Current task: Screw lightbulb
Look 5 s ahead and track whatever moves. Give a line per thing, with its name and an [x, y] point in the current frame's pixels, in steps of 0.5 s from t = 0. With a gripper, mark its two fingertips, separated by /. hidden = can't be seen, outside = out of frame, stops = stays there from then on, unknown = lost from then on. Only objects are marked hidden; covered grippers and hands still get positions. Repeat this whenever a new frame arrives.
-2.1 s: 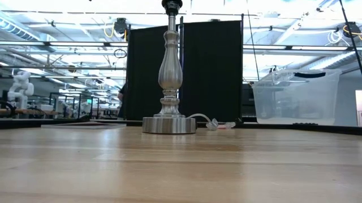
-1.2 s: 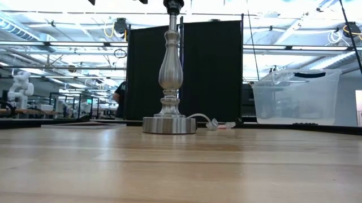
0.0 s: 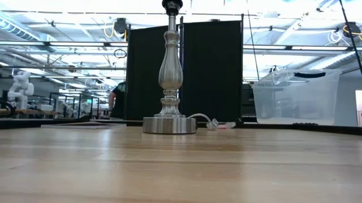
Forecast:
robot's right gripper: outside outside outside outside outside outside outside outside outside outside [178, 1]/[178, 1]

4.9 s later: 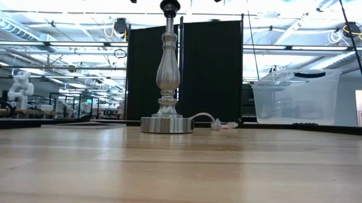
robot's left gripper: outside outside outside outside [160, 2]/[160, 1] outside outside outside outside outside outside
robot's right gripper: outside outside outside outside outside outside outside outside outside outside [181, 2]/[181, 2]

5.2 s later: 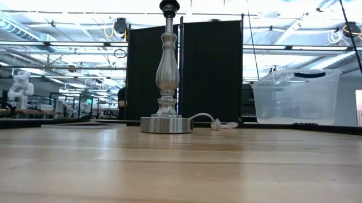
robot's left gripper: outside outside outside outside outside outside outside outside outside [160, 6]/[159, 5] outside
robot's right gripper: outside outside outside outside outside outside outside outside outside outside [181, 1]/[181, 1]

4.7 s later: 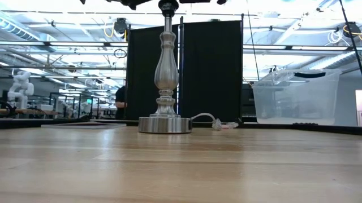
robot's left gripper: outside outside outside outside [160, 5]/[160, 4] outside outside outside outside outside [158, 6]/[157, 5]
robot's right gripper: [178, 3]/[178, 3] outside outside outside [177, 3]/[177, 3] [179, 2]/[179, 2] outside outside outside outside outside

